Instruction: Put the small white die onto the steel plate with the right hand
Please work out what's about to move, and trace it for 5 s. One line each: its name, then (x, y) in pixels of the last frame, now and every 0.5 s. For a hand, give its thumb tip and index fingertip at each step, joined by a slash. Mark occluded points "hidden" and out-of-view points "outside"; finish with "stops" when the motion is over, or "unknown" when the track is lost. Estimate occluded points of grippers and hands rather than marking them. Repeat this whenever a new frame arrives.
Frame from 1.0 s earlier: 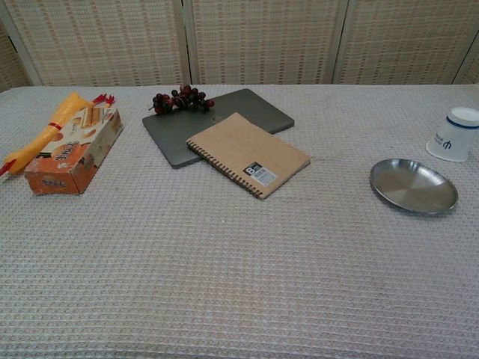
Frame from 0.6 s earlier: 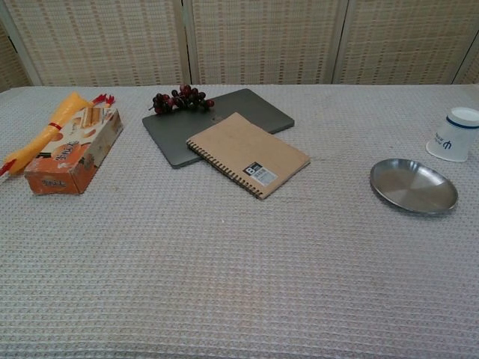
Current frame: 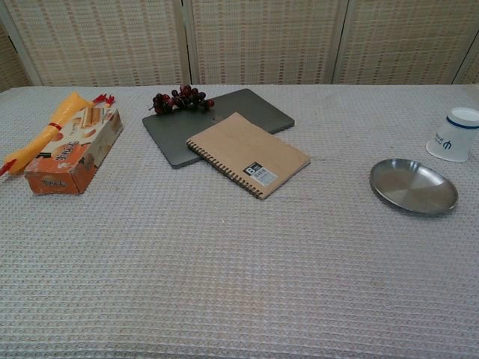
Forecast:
white paper cup: (454, 135) (454, 135) (454, 135) (454, 135) (454, 135) (454, 135) (454, 135) (459, 132) (448, 128) (434, 158) (421, 165)
right robot hand: outside outside outside outside (433, 182)/(409, 146) (461, 149)/(438, 101) (454, 143)/(438, 109) (450, 129)/(450, 117) (441, 120)/(445, 113) (424, 148)/(427, 141) (409, 156)/(412, 150)

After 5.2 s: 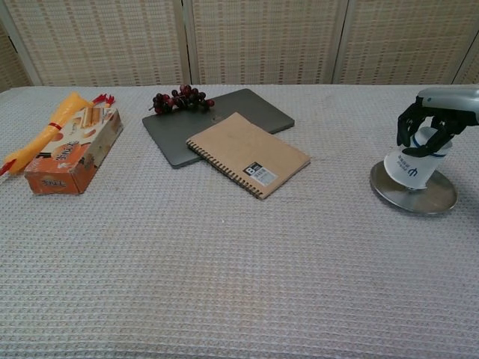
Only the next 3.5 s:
small white die: (413, 183) hidden hidden (418, 196) hidden (419, 186) stops
white paper cup: (417, 159) (434, 178) (421, 162) (430, 172) (427, 173) (450, 145) (472, 163) (475, 170)
round steel plate: (413, 185) (418, 189) stops
right robot hand: (403, 151)/(407, 145) (420, 169)/(424, 162) (406, 156)/(411, 150) (415, 165)/(419, 159) (412, 166)/(416, 159) (437, 134)/(443, 128) (469, 150)/(472, 144) (478, 142)/(471, 107)

